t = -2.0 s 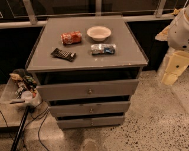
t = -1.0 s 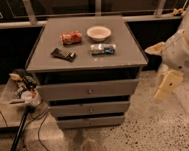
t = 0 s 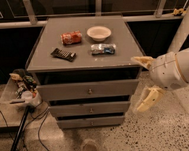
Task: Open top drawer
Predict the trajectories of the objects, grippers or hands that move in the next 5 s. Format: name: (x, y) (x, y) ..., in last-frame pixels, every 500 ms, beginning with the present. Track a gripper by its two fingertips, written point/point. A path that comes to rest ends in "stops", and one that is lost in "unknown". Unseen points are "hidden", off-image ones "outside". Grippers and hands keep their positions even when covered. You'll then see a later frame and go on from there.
robot gripper: (131, 59)/(136, 111) (127, 62)/(129, 111) (122, 65)/(122, 111) (117, 66)/(118, 108) (115, 68)/(116, 105) (113, 69)/(115, 106) (111, 73)/(112, 108) (112, 72)/(112, 105) (113, 72)/(112, 103) (113, 72)/(112, 102) (112, 74)/(111, 104)

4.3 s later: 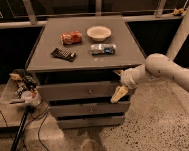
gray wooden top drawer: (88, 84) (88, 84) (88, 84) (88, 84) (88, 85) (88, 86) (88, 86) (88, 87) stops
robot gripper: (113, 71)/(112, 101) (112, 73)/(111, 103) (111, 75)/(110, 105) (110, 77)/(108, 99) (110, 79)/(108, 92) (110, 80)/(109, 89) (110, 81)/(109, 89) (109, 82)/(109, 90) (109, 83)/(109, 90) (109, 84)/(109, 92) (110, 83)/(110, 100)

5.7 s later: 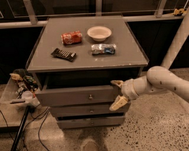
gray wooden top drawer: (88, 88) (88, 89) (88, 89) (88, 92) (88, 93) (88, 93) (88, 93) (88, 93) (88, 93) (88, 94) (88, 97)
robot gripper: (111, 82)/(111, 109) (111, 83)/(110, 106) (112, 84)/(110, 102) (111, 88)/(111, 98) (111, 90)/(111, 99) (111, 90)/(111, 99) (110, 90)/(110, 103) (110, 90)/(110, 106) (111, 91)/(111, 105) (111, 92)/(111, 103) (113, 97)/(113, 107)

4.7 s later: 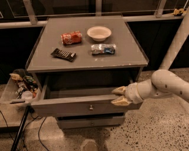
gray wooden top drawer: (88, 94) (88, 98) (88, 99) (88, 99) (88, 99) (88, 98) (88, 98) (88, 100) (88, 103) (87, 105) (87, 106)
robot gripper: (112, 92)/(111, 102) (113, 99)/(113, 108) (114, 101)/(114, 110) (114, 101)/(114, 111) (115, 98)/(114, 111) (116, 97)/(115, 110) (115, 99)/(114, 110) (116, 102)/(116, 113) (117, 107)/(117, 117) (118, 110)/(117, 121) (119, 112)/(118, 123)

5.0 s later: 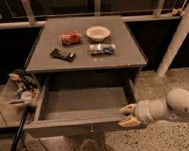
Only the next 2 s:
robot gripper: (119, 112)/(118, 123) (119, 114)/(119, 125) (121, 111)/(120, 128) (123, 106)/(122, 133) (125, 102)/(124, 138)

